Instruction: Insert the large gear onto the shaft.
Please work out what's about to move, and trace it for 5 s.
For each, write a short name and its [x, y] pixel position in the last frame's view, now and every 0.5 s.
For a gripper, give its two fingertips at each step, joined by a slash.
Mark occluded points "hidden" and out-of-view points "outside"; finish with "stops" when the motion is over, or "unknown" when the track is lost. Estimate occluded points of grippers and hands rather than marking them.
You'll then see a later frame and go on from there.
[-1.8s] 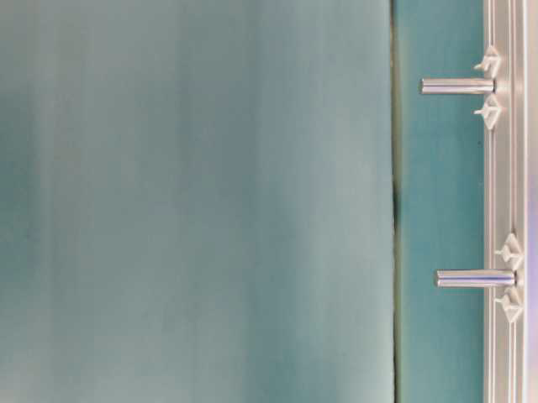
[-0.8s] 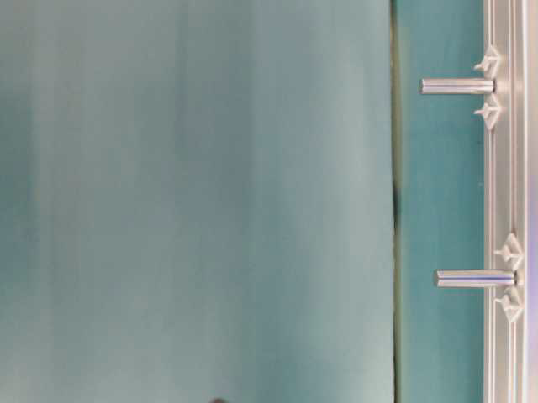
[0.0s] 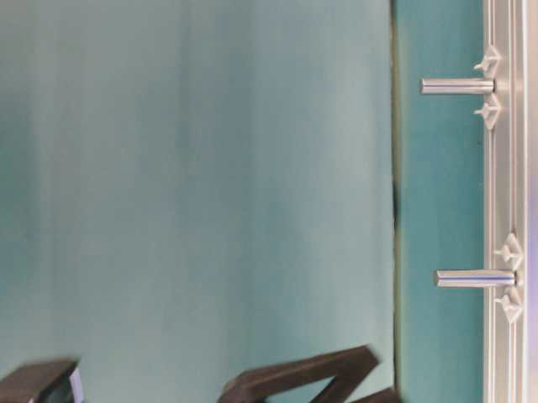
robot's left gripper: [342, 348]/outside [466, 301]/[536, 349] [527, 286]/outside [535, 272]/outside outside outside outside outside outside outside outside

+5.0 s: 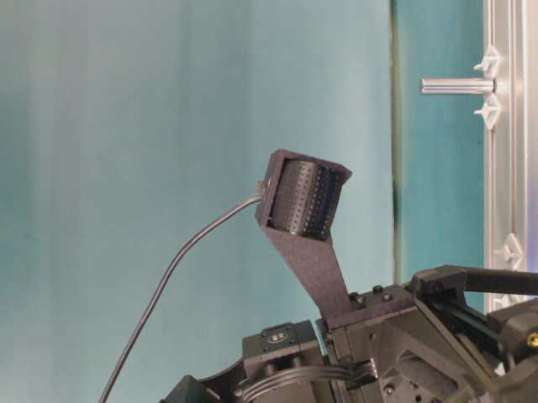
large blue gear: hidden hidden [531, 289] [441, 246] [367, 171] [389, 109] [427, 84] [426, 72] [427, 69] [427, 72] [427, 76]
robot's left gripper: outside outside [474, 245]/outside [365, 199]/[409, 232] [300, 138]/[334, 163] [322, 85]/[363, 99] [356, 56]/[402, 61] [357, 42]/[403, 43] [363, 58]/[406, 60] [361, 67]/[403, 71] [369, 79]/[411, 84]

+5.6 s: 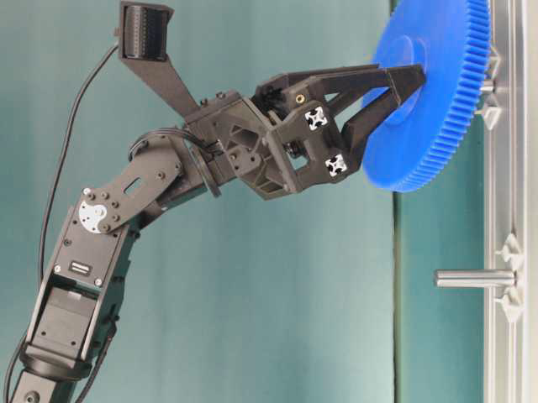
robot's left gripper: [372, 81]/[415, 87] [375, 86]/[421, 93] [375, 100]/[421, 109] [366, 93]/[411, 100] [365, 73]/[409, 78] [364, 77]/[408, 83] [342, 59]/[383, 61] [357, 61]/[401, 65] [362, 59]/[407, 62] [363, 66]/[406, 69] [361, 43]/[405, 42]

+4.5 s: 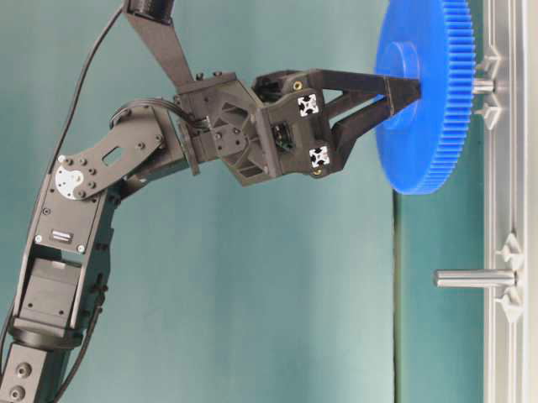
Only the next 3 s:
large blue gear: [424, 85] [424, 85] [424, 85] [470, 85] [480, 86] stops
robot's left gripper: [363, 67]/[407, 70] [362, 43]/[407, 42] [351, 58]/[392, 60] [339, 57]/[377, 56] [296, 81]/[327, 82] [244, 157]/[261, 157] [213, 244]/[218, 252]

